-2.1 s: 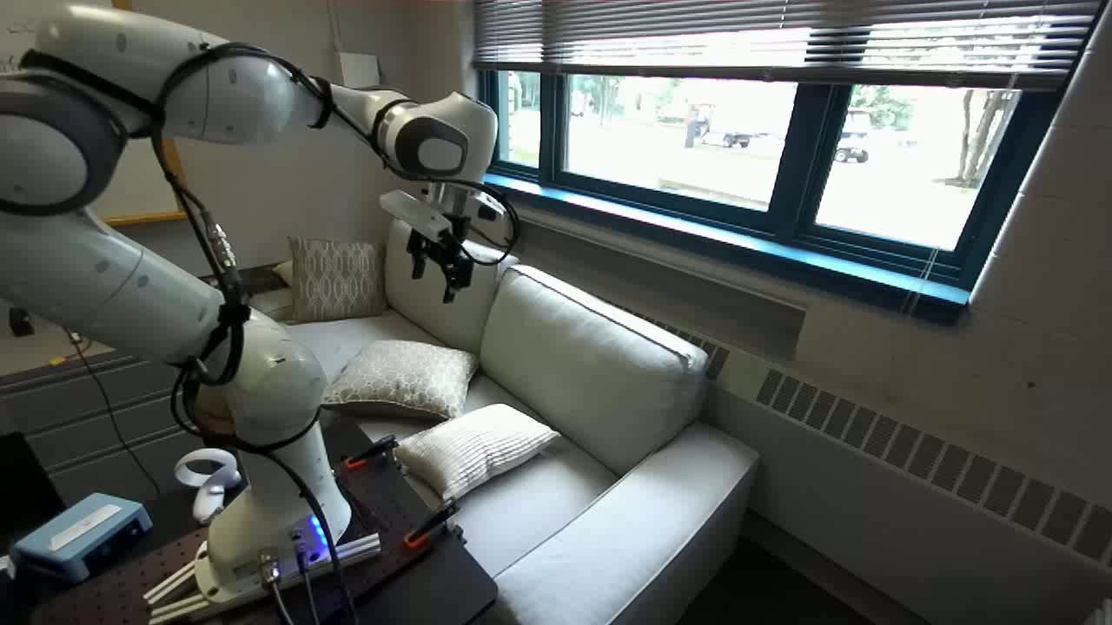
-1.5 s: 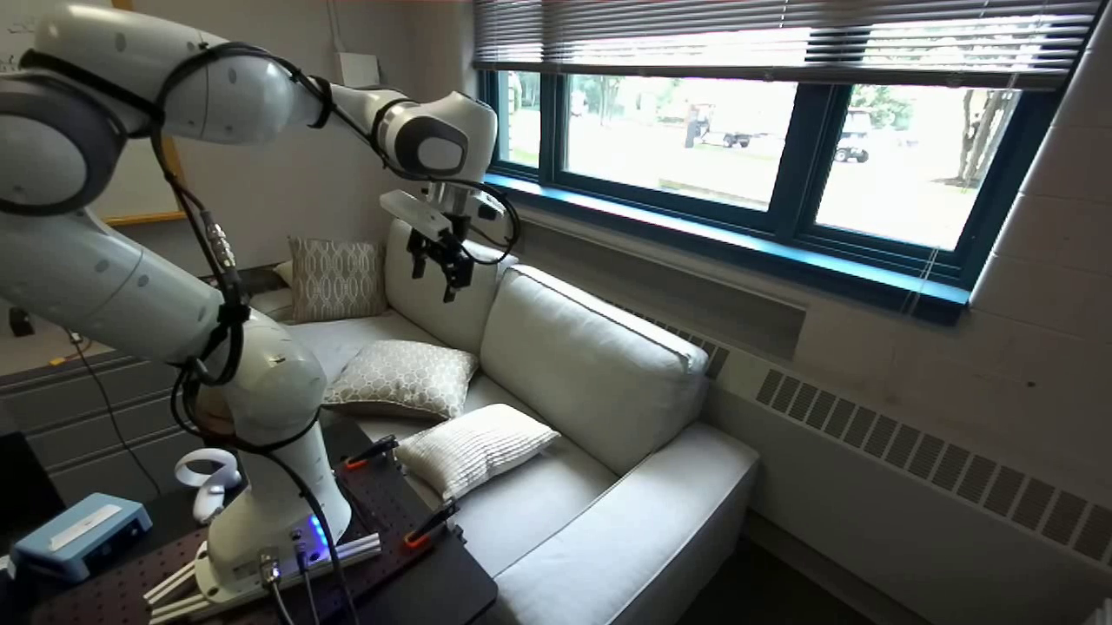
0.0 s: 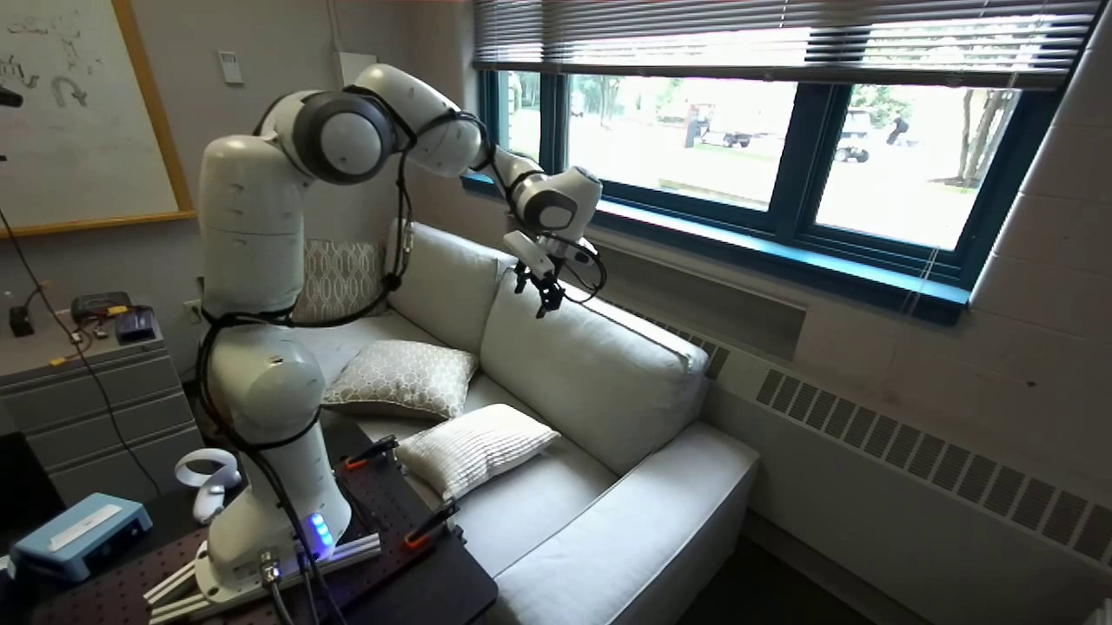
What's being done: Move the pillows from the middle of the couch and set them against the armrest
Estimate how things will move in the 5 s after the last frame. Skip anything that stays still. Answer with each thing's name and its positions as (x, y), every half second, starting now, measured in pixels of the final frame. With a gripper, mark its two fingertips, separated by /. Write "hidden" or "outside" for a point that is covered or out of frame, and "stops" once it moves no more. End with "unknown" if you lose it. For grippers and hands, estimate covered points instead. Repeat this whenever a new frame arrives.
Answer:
gripper: (539, 316)/(519, 294) (554, 344)/(537, 321) (554, 367)/(538, 343) (551, 390)/(537, 365) (550, 392)/(537, 367) (547, 407)/(532, 383) (549, 420)/(536, 395) (555, 422)/(542, 396) (554, 421)/(542, 397) (552, 428)/(543, 406) (540, 431)/(534, 409)

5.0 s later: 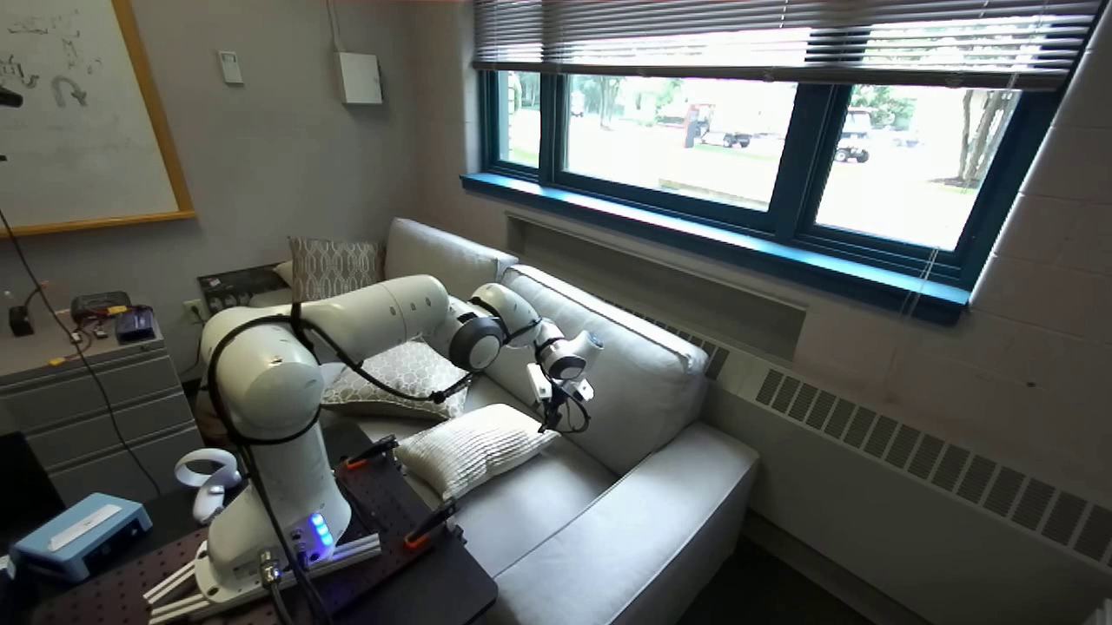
gripper: (540, 431)/(534, 409) (533, 435)/(527, 414) (518, 435)/(510, 414) (497, 436)/(487, 415) (483, 432)/(477, 422) (481, 428)/(480, 426) (489, 431)/(488, 429) (516, 449)/(509, 436) (505, 450)/(498, 426) (488, 448)/(484, 423) (477, 471)/(474, 445)

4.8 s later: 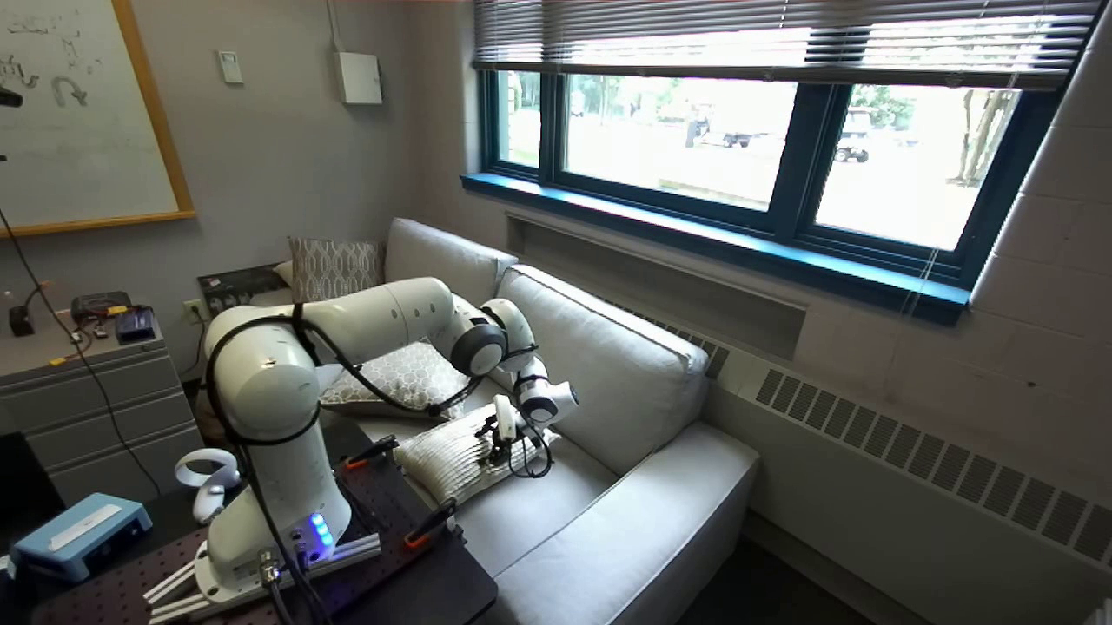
white striped pillow: (469, 453) (467, 455) (472, 450) (476, 444) (493, 439) (518, 453) (544, 465) (555, 476) (555, 484) stops
gripper: (480, 463)/(477, 437) (474, 471)/(470, 449) (471, 459)/(470, 451) (479, 444)/(479, 442) (510, 425)/(509, 423) (541, 437)/(540, 436) (556, 446)/(556, 444) (546, 461)/(547, 459) (547, 476)/(548, 474) (556, 449)/(557, 447) (567, 428)/(568, 426)

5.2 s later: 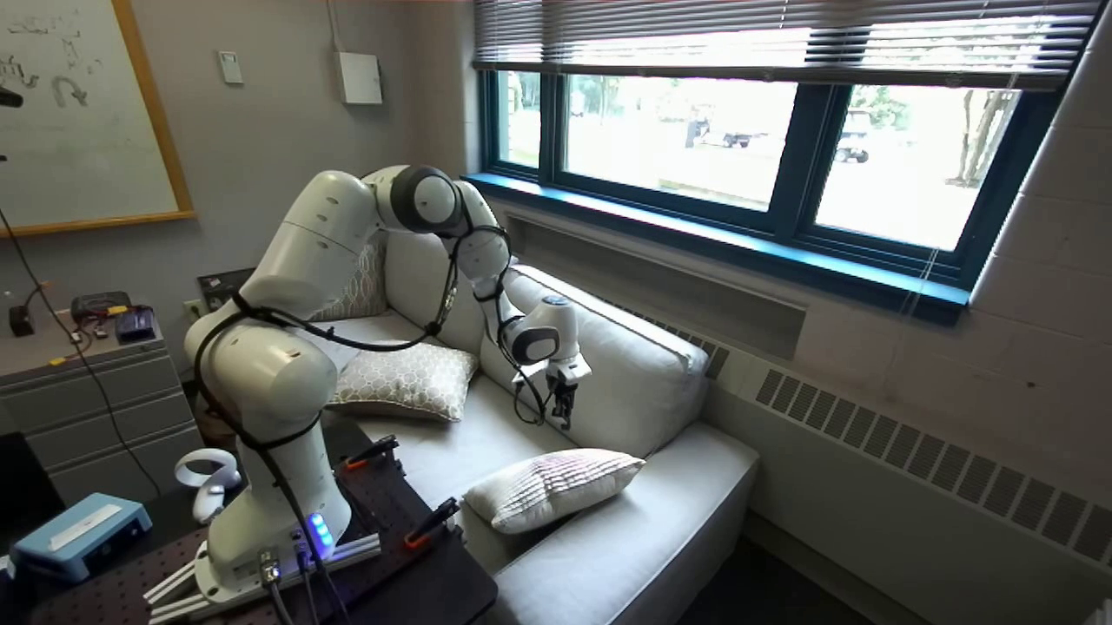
gripper: (566, 428)/(567, 426) (543, 406)/(543, 394) (515, 402)/(510, 379) (501, 456)/(498, 432) (480, 499)/(485, 474) (511, 471)/(518, 447) (546, 472)/(552, 447) (552, 492)/(561, 467) (550, 488)/(554, 472) (549, 482)/(550, 480) (556, 469)/(557, 467)

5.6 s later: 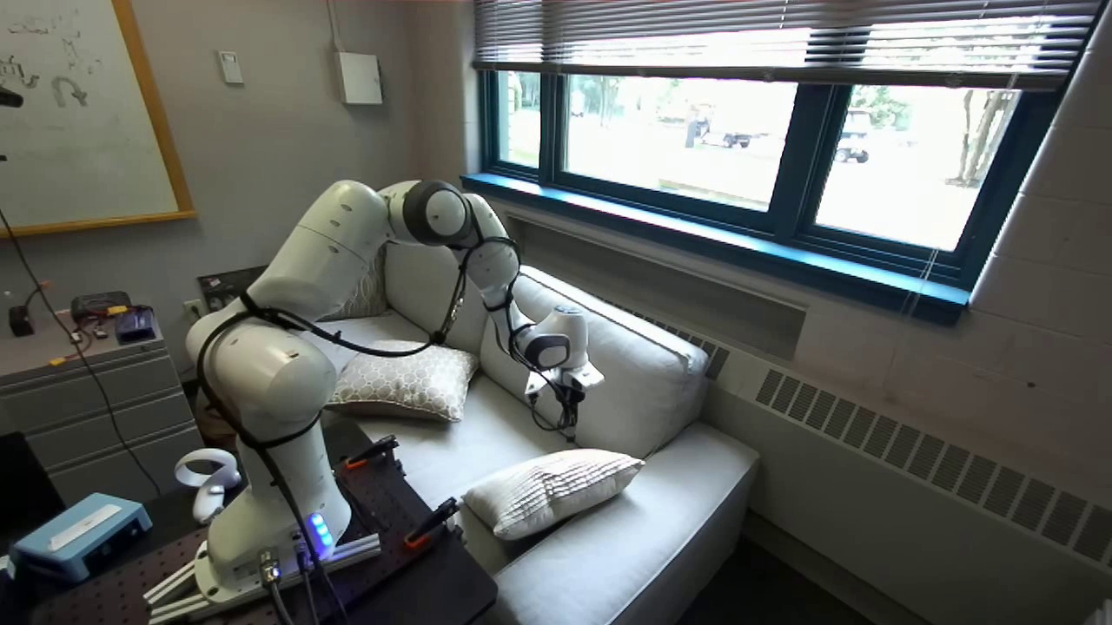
white striped pillow: (549, 490) (549, 490) (549, 490) (549, 491) (552, 487) (564, 481) (580, 474) (578, 482) stops
gripper: (572, 440)/(572, 438) (577, 465)/(576, 450) (598, 480)/(591, 457) (599, 494)/(591, 473) (602, 483)/(598, 475) (614, 450)/(613, 448) (629, 434)/(628, 432) (623, 463)/(622, 461) (610, 474)/(609, 472) (611, 468)/(610, 467) (612, 466)/(606, 457)

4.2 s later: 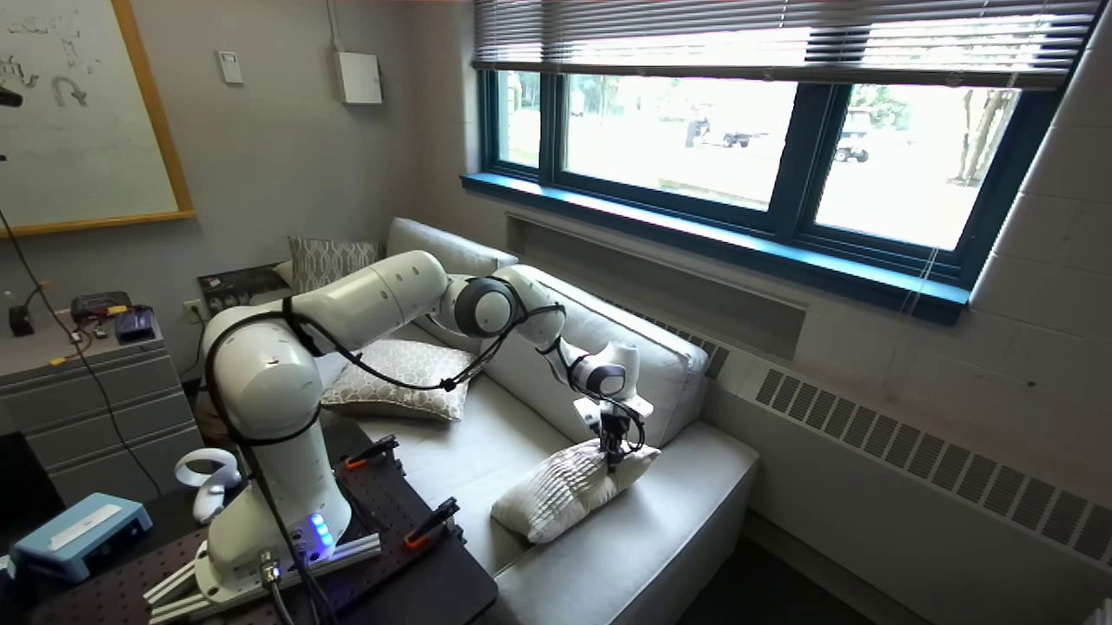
gripper: (611, 472)/(611, 470) (611, 467)/(608, 463) (612, 466)/(605, 452) (614, 452)/(607, 435) (602, 406)/(592, 389) (555, 363)/(539, 346) (519, 363)/(502, 346) (493, 394)/(478, 375) (474, 411)/(463, 389) (467, 435)/(459, 412) (446, 423)/(440, 399)

